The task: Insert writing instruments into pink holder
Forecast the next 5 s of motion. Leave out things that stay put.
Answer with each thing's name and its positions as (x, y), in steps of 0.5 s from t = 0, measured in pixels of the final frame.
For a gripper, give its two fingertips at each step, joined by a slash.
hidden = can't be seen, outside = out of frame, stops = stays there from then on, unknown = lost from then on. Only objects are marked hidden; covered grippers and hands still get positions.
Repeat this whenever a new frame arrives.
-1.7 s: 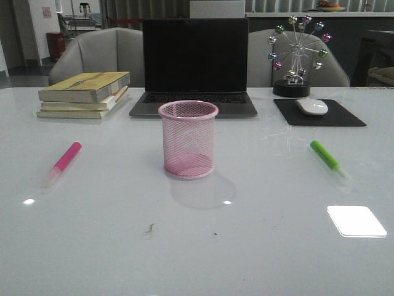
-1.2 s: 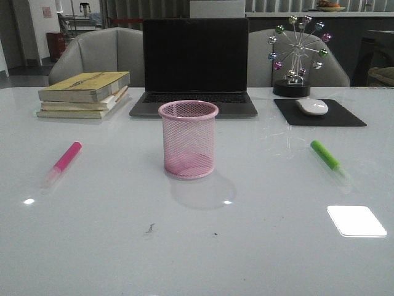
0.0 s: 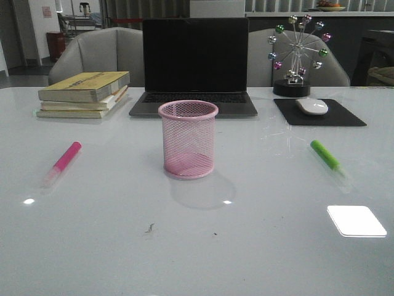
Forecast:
green highlighter pen: (331, 162) (331, 162) (331, 162) (331, 162) (331, 162) (331, 162) (335, 162) (332, 155) (294, 128) (234, 92) (174, 55)
robot's right gripper: outside outside outside (348, 90)/(373, 92) (324, 132)/(346, 134) (319, 146)/(341, 147) (319, 156)/(340, 157) (319, 156)/(335, 156) (281, 93)/(295, 93) (214, 23)/(229, 24) (161, 30)/(177, 29)

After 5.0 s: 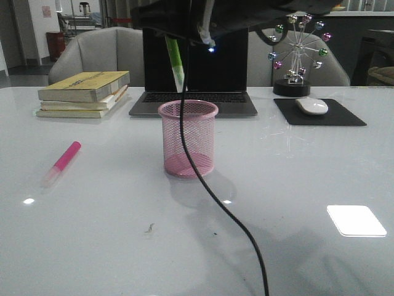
green highlighter pen: (174, 55) (172, 74) (181, 110) (187, 128) stops
robot's left gripper: outside outside outside outside outside outside outside (4, 46)/(39, 44) (44, 109)/(69, 108) (46, 139)/(70, 138) (46, 148)/(71, 147)
robot's right gripper: (161, 30)/(177, 29) (161, 66)/(177, 65) (166, 67)/(187, 65) (221, 29)/(243, 25) outside outside outside outside outside outside outside

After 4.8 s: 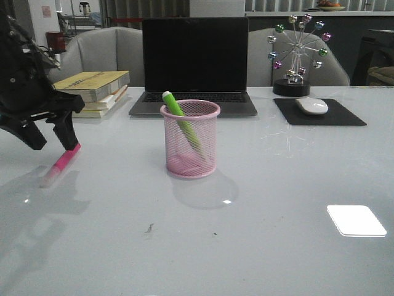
pink highlighter pen: (62, 164) (62, 164) (61, 164) (60, 163) (58, 160) (113, 88) (150, 25) (171, 40) (184, 80) (197, 120) (198, 126)
robot's left gripper: (46, 146)/(71, 145) (46, 149)/(71, 149) (46, 151)/(71, 150) (48, 163)/(71, 162) (60, 161)/(71, 161) (113, 82)/(123, 81) outside (179, 30)/(192, 29) (189, 77)/(201, 77) (184, 80)/(207, 81) outside

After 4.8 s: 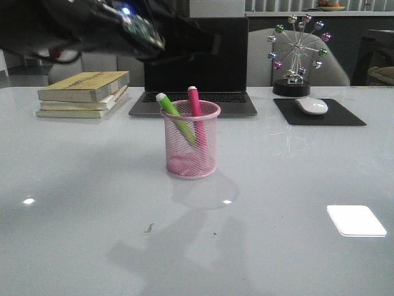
robot's left gripper: (177, 44)/(200, 46) outside outside outside outside outside stops

